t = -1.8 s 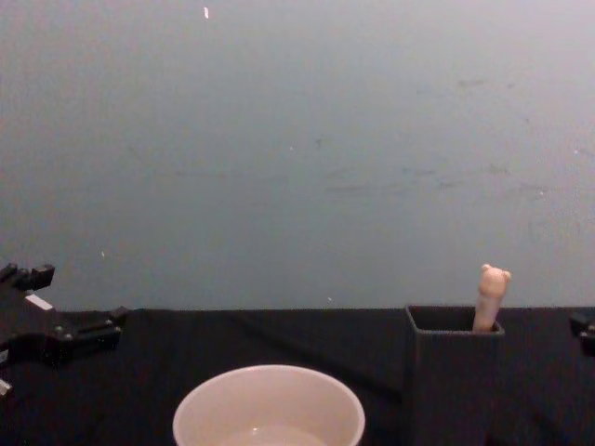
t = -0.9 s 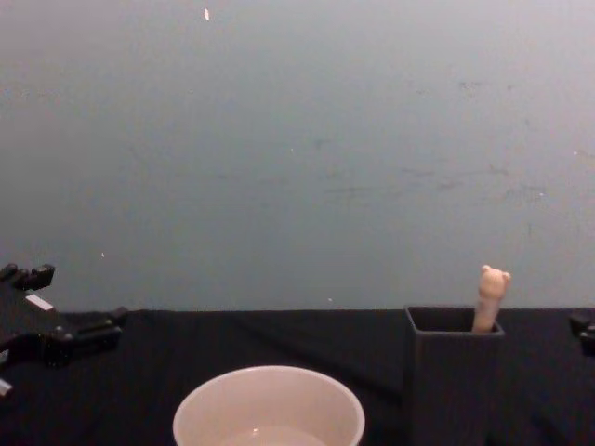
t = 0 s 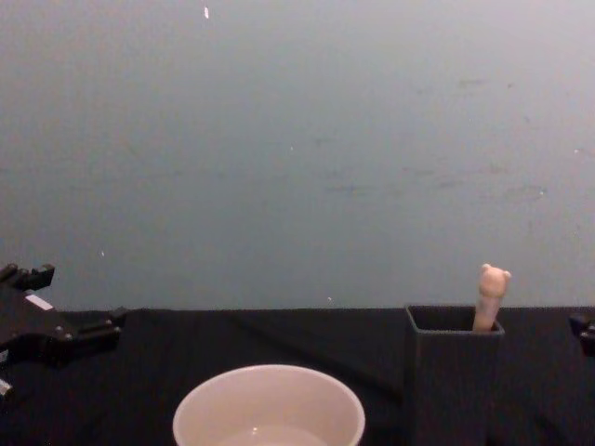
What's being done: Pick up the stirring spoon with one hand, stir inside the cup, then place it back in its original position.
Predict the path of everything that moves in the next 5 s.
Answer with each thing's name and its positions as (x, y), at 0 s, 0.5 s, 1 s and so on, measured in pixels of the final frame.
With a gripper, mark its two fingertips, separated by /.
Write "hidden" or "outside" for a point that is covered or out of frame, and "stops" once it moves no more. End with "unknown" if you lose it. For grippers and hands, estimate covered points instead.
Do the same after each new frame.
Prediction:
spoon with bear-shaped handle: (473, 360) (473, 360) (473, 360) (473, 360) (473, 360) (473, 360) (473, 360) (477, 327) (487, 247) (449, 201) (379, 201)
robot's right gripper: (581, 323)/outside (567, 323)/outside (518, 332)/(574, 292) (462, 316)/(518, 284) (445, 305)/(501, 274) (450, 302)/(496, 277) (466, 294)/(485, 284) (471, 283)/(484, 277) (487, 183)/(500, 180) (493, 70)/(506, 68) (372, 115)/(384, 111)

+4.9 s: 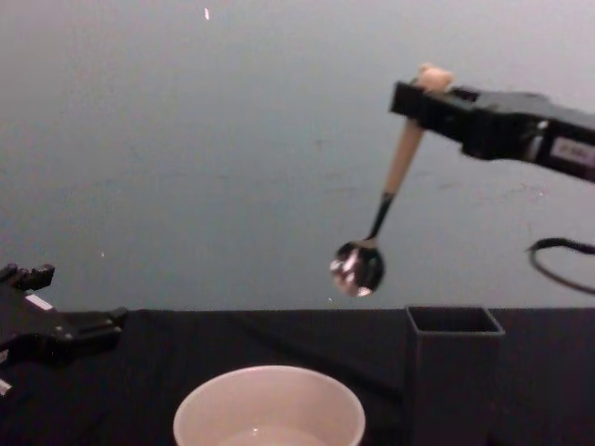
spoon with bear-shaped handle: (392, 183) (323, 273) (282, 339) (275, 371) (292, 376) (319, 385) (296, 411) (262, 389) (288, 363) (307, 374) (286, 390)
robot's right gripper: (398, 99)/(411, 96) (309, 198)/(321, 191) (269, 274)/(281, 263) (253, 309)/(266, 298) (281, 311)/(293, 300) (318, 308)/(329, 296) (288, 341)/(299, 326) (247, 315)/(260, 303) (281, 289)/(294, 278) (313, 298)/(325, 287) (266, 328)/(279, 315)

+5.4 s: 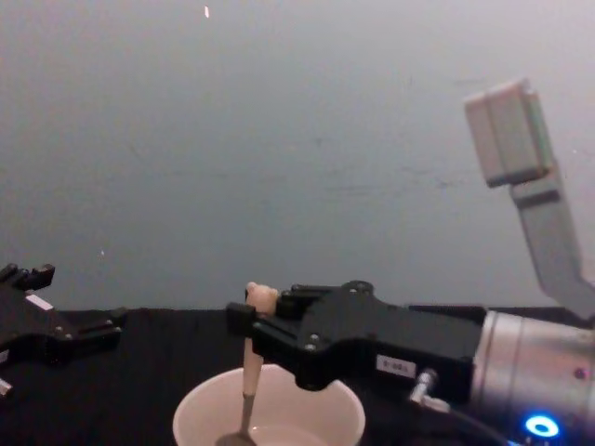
spoon with bear-shaped handle: (250, 387) (269, 371) (293, 366) (325, 376) (282, 412) (280, 388) (279, 365) (299, 364) (291, 380) (255, 401) (268, 361)
robot's right gripper: (238, 315)/(251, 303) (264, 295)/(277, 285) (278, 294)/(291, 285) (316, 309)/(329, 298) (272, 334)/(285, 321) (240, 307)/(254, 297) (267, 292)/(281, 283) (286, 295)/(299, 285) (297, 320)/(309, 308) (242, 322)/(256, 310) (258, 290)/(272, 281)

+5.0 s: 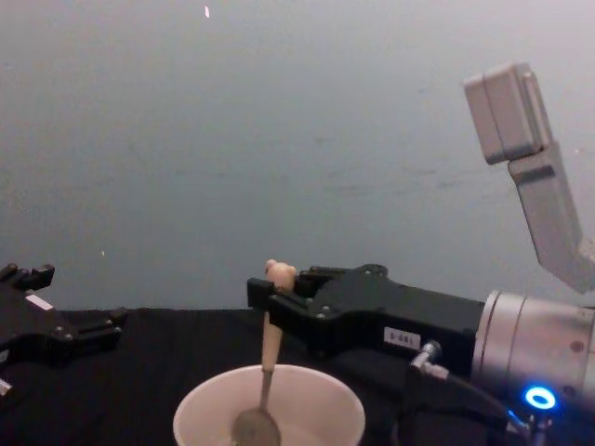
spoon with bear-shaped handle: (268, 361) (284, 357) (294, 312) (340, 218) (397, 186) (446, 204) (483, 229) (471, 277) (459, 325) (459, 340) (460, 352)
robot's right gripper: (258, 290)/(272, 281) (274, 288)/(288, 280) (282, 254)/(296, 245) (331, 126)/(345, 119) (435, 88)/(447, 82) (496, 98)/(508, 92) (479, 148)/(492, 142) (462, 199)/(475, 194) (458, 250)/(471, 246) (454, 275)/(468, 271) (455, 284)/(469, 279)

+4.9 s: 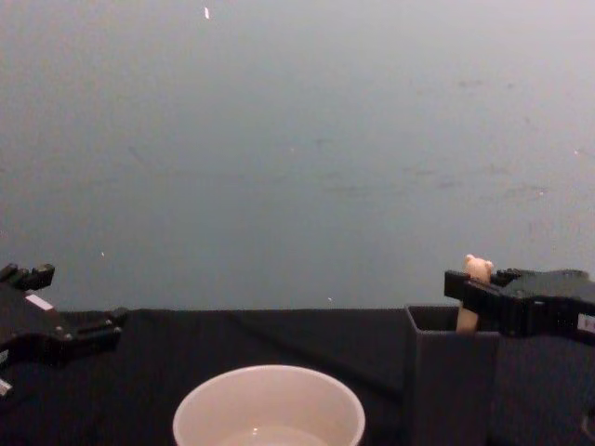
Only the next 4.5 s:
robot's right gripper: (455, 284)/(469, 279) (447, 284)/(473, 276) (431, 288)/(486, 271) (438, 214)/(501, 198) (537, 199)/outside (537, 336)/outside stops

